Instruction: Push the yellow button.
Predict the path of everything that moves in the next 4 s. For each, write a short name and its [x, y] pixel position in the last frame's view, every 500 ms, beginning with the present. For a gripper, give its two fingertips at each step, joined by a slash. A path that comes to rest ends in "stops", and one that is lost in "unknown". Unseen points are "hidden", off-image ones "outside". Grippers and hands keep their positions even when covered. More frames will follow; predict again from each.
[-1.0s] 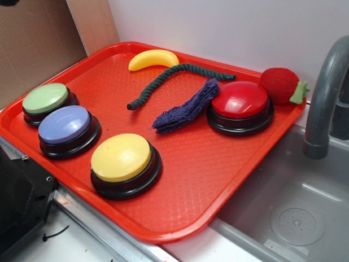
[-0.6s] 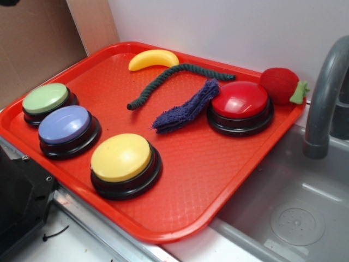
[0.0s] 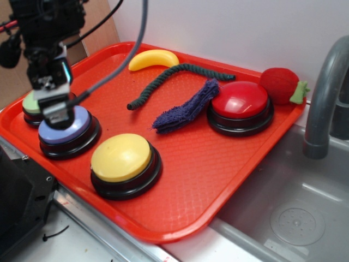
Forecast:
robot's right gripper: [67, 86]/[72, 113] [82, 115]/[85, 141] [95, 127]/[100, 157] [108, 130]/[109, 159] [128, 141]/[130, 172] [120, 129]/[123, 162] [106, 100]/[111, 129] [99, 93]/[103, 120] [89, 86]/[92, 112]

